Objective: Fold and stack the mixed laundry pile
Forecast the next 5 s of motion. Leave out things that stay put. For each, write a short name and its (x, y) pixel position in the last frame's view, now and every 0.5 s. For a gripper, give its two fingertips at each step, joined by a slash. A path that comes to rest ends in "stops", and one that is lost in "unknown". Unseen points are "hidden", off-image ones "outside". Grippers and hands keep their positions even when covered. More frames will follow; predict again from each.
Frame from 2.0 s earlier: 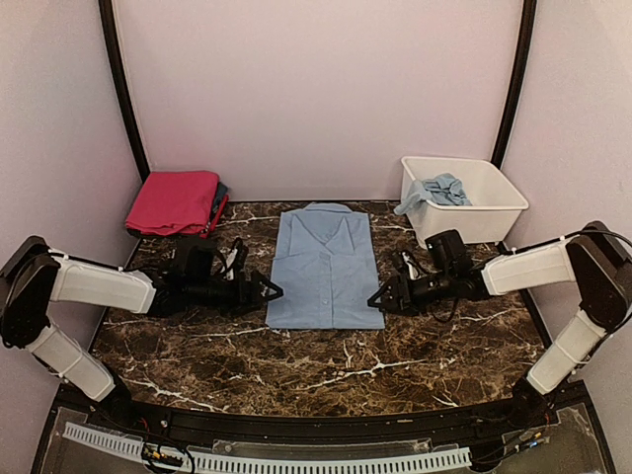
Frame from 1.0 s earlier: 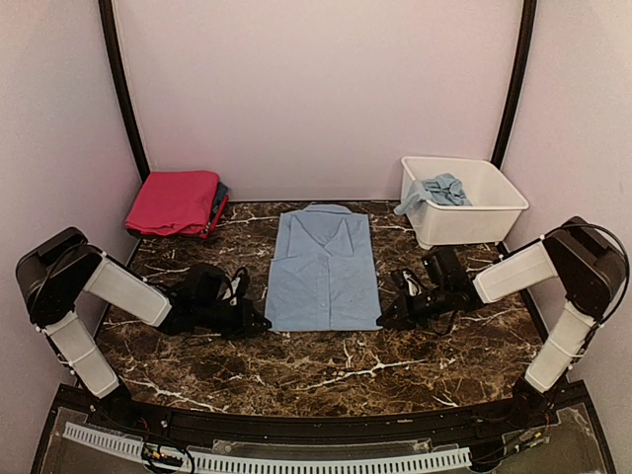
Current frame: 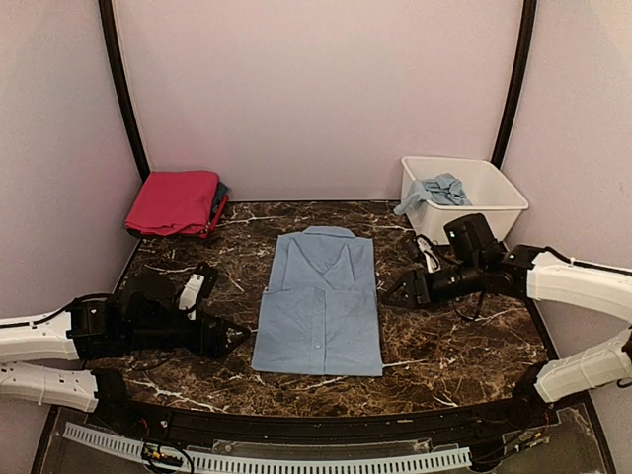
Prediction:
light blue button-up shirt: (320, 303) (320, 303) (320, 303) (315, 302) (315, 311) (321, 336) (321, 339) (324, 324) (327, 314) (330, 311) (337, 349)
robot's left gripper: (225, 326)/(251, 336) (277, 343)/(293, 387) (295, 353)/(297, 386) (315, 353)/(317, 371) (316, 359)/(315, 360) (321, 386)/(321, 389) (319, 385)/(318, 387) (325, 332)/(325, 334) (329, 304)/(329, 306) (333, 306)/(332, 310) (344, 345)/(343, 349)
robot's right gripper: (382, 301)/(396, 302) (325, 287)/(334, 285) (318, 316)/(325, 314) (314, 316)/(320, 314) (314, 327)/(319, 324) (320, 320)/(332, 313) (323, 276)/(336, 270) (321, 287)/(330, 283) (319, 291)/(326, 288) (316, 284)/(326, 280) (320, 259)/(329, 255)

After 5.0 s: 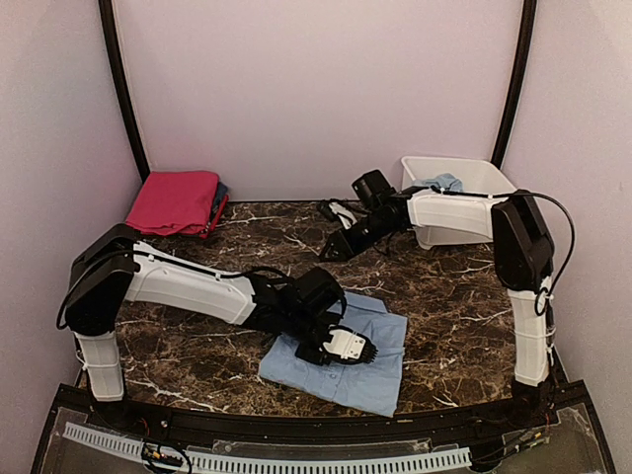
robot's left gripper: (344, 349)/(343, 352) (337, 332)/(332, 347) (338, 334)/(333, 349) (335, 344)/(332, 352) (335, 343)/(335, 343) (342, 301)/(341, 302) (344, 300)/(344, 300) (345, 282)/(344, 299) (296, 270)/(308, 280) (288, 278)/(301, 285) (286, 277)/(300, 282)
robot's right gripper: (321, 260)/(329, 256) (336, 295)/(344, 291) (339, 298)/(347, 294) (343, 298)/(344, 297) (344, 312)/(344, 312) (343, 313)/(343, 313) (343, 282)/(345, 281) (378, 275)/(392, 275) (390, 305)/(407, 307) (391, 317)/(404, 319) (400, 306)/(401, 306)

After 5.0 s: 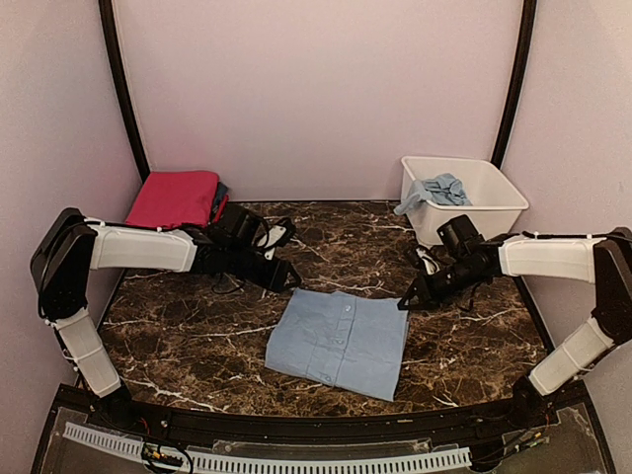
light blue button-up shirt: (339, 342) (347, 342) (341, 337) (336, 331) (335, 330) (335, 331) (324, 319) (319, 314) (320, 309) stops
robot's left gripper: (287, 277)/(300, 282) (288, 276)/(301, 281) (268, 291)/(282, 291) (264, 293)/(277, 291) (269, 275)/(295, 279) (311, 339)/(333, 336) (288, 315)/(309, 305) (302, 268)/(323, 261) (272, 274)/(296, 265) (270, 249)/(302, 259) (288, 278)/(320, 298)
robot's right gripper: (400, 306)/(401, 307) (410, 321)/(411, 321) (375, 296)/(375, 296) (373, 287)/(373, 287) (371, 263)/(395, 262) (352, 315)/(368, 320) (344, 319)/(360, 327) (333, 263)/(347, 273) (345, 260)/(359, 272) (377, 285)/(389, 291) (377, 299)/(386, 304)

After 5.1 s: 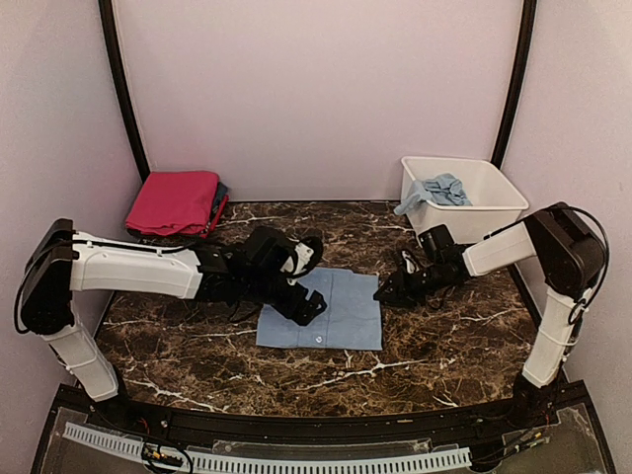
light blue button-up shirt: (320, 308) (320, 308) (320, 308) (320, 308) (322, 310) (321, 311) (313, 312) (306, 314) (300, 322) (299, 325) (298, 327)
robot's left gripper: (294, 286)/(325, 308) (359, 334)/(365, 355) (381, 341)/(383, 358) (379, 349)/(379, 352) (382, 331)/(382, 332) (377, 333)/(377, 334) (362, 341)/(362, 342) (344, 341)/(347, 360) (344, 302)/(367, 331) (328, 318)/(354, 344) (330, 321)/(357, 346)
robot's right gripper: (375, 297)/(383, 302) (375, 298)/(381, 302) (375, 298)/(382, 303) (377, 296)/(385, 302) (377, 301)/(392, 315) (365, 306)/(377, 320) (362, 298)/(366, 304) (358, 297)/(359, 298) (350, 305)/(351, 306) (351, 308)/(351, 309) (349, 312)/(349, 313)

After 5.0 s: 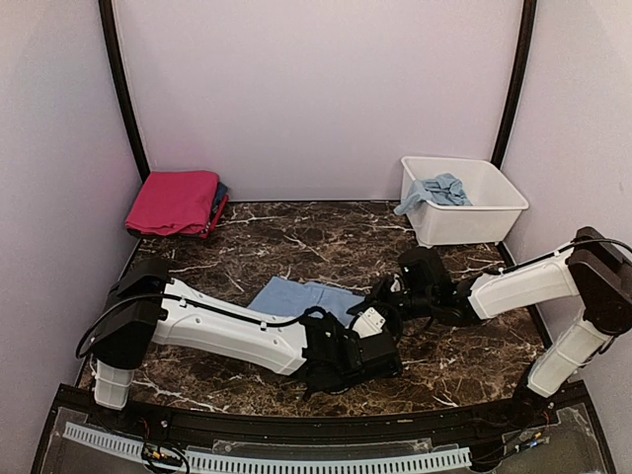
light blue button-up shirt: (298, 327) (296, 327) (295, 325) (315, 307) (424, 293) (372, 314) (320, 297) (311, 297) stops
robot's left gripper: (328, 322)/(355, 347) (322, 325)/(336, 336) (328, 331)/(329, 332) (339, 302)/(341, 303) (421, 260)/(423, 261) (333, 288)/(334, 288) (270, 285)/(279, 281) (261, 249)/(289, 254) (263, 264)/(281, 269) (250, 257)/(266, 257) (257, 269)/(270, 268)
robot's right gripper: (348, 313)/(349, 314) (349, 315)/(349, 316) (351, 293)/(364, 321) (412, 250)/(429, 285) (475, 241)/(496, 270) (487, 238)/(508, 265) (480, 239)/(500, 264) (468, 252)/(484, 274) (427, 282)/(438, 294) (375, 262)/(389, 271) (364, 280)/(378, 286)

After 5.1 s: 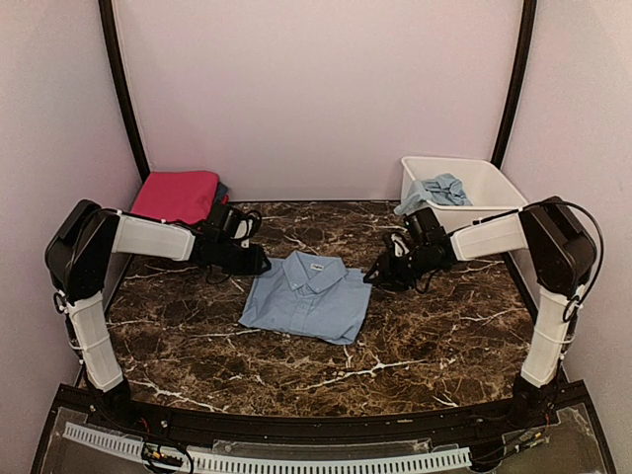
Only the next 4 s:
light blue button-up shirt: (310, 298) (310, 298) (308, 297) (304, 294) (297, 291) (294, 292) stops
robot's left gripper: (259, 267)/(270, 266) (262, 258)/(273, 258) (267, 264)/(272, 264) (257, 251)/(258, 251) (244, 268)/(247, 268) (257, 237)/(278, 240) (293, 280)/(310, 288) (258, 283)/(277, 287) (248, 285)/(266, 288)
robot's right gripper: (365, 280)/(376, 285) (364, 279)/(372, 283) (366, 281)/(367, 282) (358, 262)/(359, 262) (348, 266)/(355, 267) (360, 260)/(370, 264) (350, 312)/(358, 316) (346, 318)/(356, 321) (330, 315)/(341, 317)

